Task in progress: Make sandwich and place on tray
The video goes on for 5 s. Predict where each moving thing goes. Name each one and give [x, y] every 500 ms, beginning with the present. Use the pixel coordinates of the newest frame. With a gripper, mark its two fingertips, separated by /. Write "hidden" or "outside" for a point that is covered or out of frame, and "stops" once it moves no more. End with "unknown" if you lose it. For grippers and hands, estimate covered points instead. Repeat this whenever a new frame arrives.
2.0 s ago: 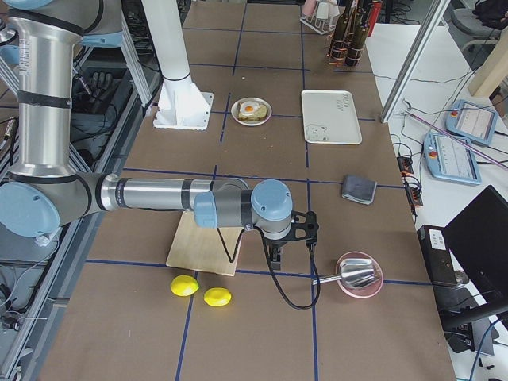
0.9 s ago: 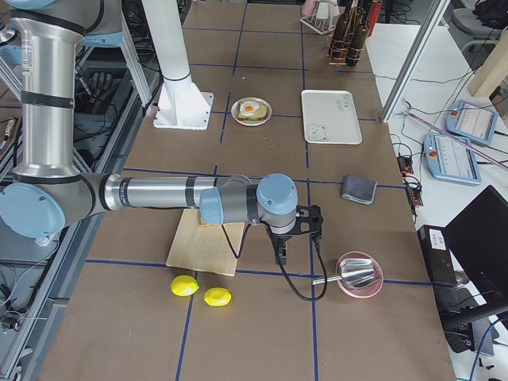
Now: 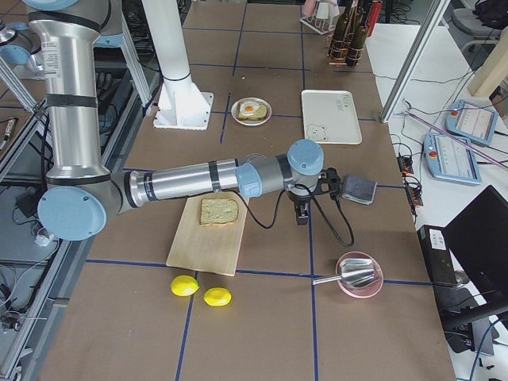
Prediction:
plain bread slice: [219, 211] [219, 211] [219, 211] [219, 211] [219, 211] [219, 211] [219, 211] [219, 211] [219, 211] [221, 202] [222, 192]
robot's left gripper: outside outside/[306, 6] [309, 8]/[305, 14] [305, 14]/[302, 19] stops
robot's right gripper: [296, 193]/[299, 219] [292, 178]/[294, 202] [258, 188]/[257, 211] [234, 197]/[230, 219] [220, 207]/[217, 228] [217, 214]/[216, 228] [217, 216]/[216, 228] [216, 218]/[215, 229] [215, 219]/[214, 229] [216, 219]/[215, 223] [221, 203]/[221, 207]

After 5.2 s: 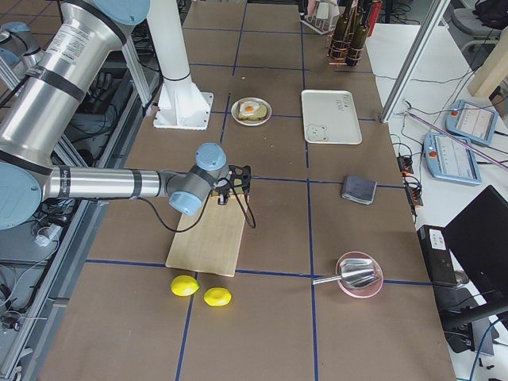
plain bread slice: [223, 189] [237, 157] [252, 125] [264, 98] [258, 103] [253, 107] stops
robot's left gripper: [304, 16]/[301, 21] [304, 16]/[301, 21] [304, 17]/[301, 21] [304, 17]/[301, 22] [304, 17]/[301, 22] [304, 17]/[301, 21] [305, 20]/[304, 25] [289, 46]/[290, 50] [270, 71]/[271, 77] [255, 87]/[255, 93] [251, 95]/[251, 98]
robot's right gripper: [227, 194]/[227, 197] [252, 159]/[252, 161] [270, 113]/[270, 115] [258, 102]/[258, 104] [251, 108]/[251, 109] [251, 107]/[251, 111] [260, 96]/[256, 112] [273, 108]/[271, 123] [284, 128]/[286, 144] [286, 140]/[289, 158] [286, 140]/[288, 158]

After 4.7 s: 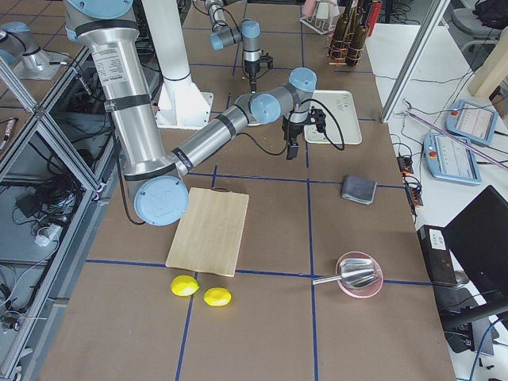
plain bread slice: [253, 109] [253, 109] [253, 109] [253, 109] [256, 104] [273, 94] [304, 94] [330, 96] [340, 99] [338, 104] [336, 108]
round white plate: [252, 111] [252, 111] [252, 111] [250, 112] [252, 108] [269, 98] [299, 99] [327, 102] [338, 105] [336, 109] [333, 113]
bread slice with fried egg: hidden hidden hidden hidden hidden [274, 97] [300, 99] [326, 101] [336, 105] [334, 109] [332, 113]
robot's left gripper: [252, 92]/[253, 97] [251, 96]/[251, 99] [248, 100]/[248, 103] [245, 102]/[245, 102] [248, 97]/[248, 98] [263, 87]/[263, 87] [284, 91]/[284, 91] [314, 97]/[315, 97] [317, 103]/[318, 103] [308, 103]/[315, 102] [301, 82]/[313, 82]
robot's right gripper: [286, 141]/[289, 159] [285, 140]/[288, 158] [286, 140]/[288, 158] [286, 140]/[289, 158] [286, 141]/[289, 159] [288, 158]/[292, 178] [291, 188]/[298, 209] [293, 209]/[299, 233] [292, 214]/[297, 240] stops

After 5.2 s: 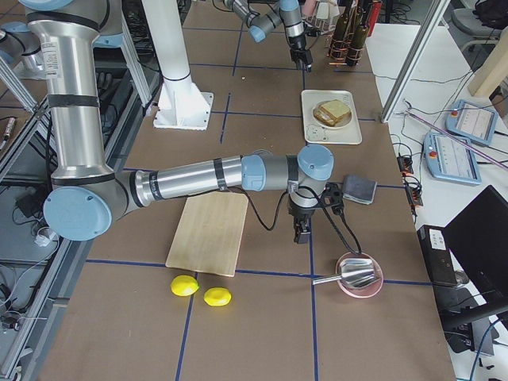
robot's left gripper: [300, 70]/[309, 72] [307, 36]/[308, 44] [307, 8]/[303, 16] outside/[296, 2] outside/[291, 5] outside outside stops
robot's right gripper: [292, 214]/[297, 240] [291, 215]/[297, 241] [291, 216]/[296, 242] [293, 215]/[298, 241] [288, 220]/[291, 247] [286, 228]/[286, 256] [282, 236]/[279, 265] [277, 243]/[273, 273] [279, 252]/[277, 282] stops

